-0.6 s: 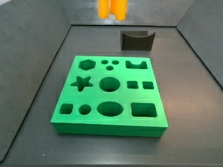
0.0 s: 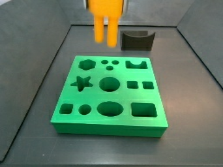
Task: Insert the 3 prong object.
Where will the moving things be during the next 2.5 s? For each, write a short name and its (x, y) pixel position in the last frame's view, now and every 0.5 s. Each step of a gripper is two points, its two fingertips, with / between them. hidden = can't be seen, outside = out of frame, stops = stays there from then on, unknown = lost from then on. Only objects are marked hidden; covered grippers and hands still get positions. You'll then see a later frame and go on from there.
orange three-prong peg: (106, 15) (111, 34) (111, 43) (108, 46) (107, 55) (106, 60)
robot gripper: (86, 8)/(124, 12) (96, 30)/(125, 39) (100, 38)/(122, 49) (97, 40)/(118, 52) (97, 50)/(116, 61) (97, 55)/(115, 67)

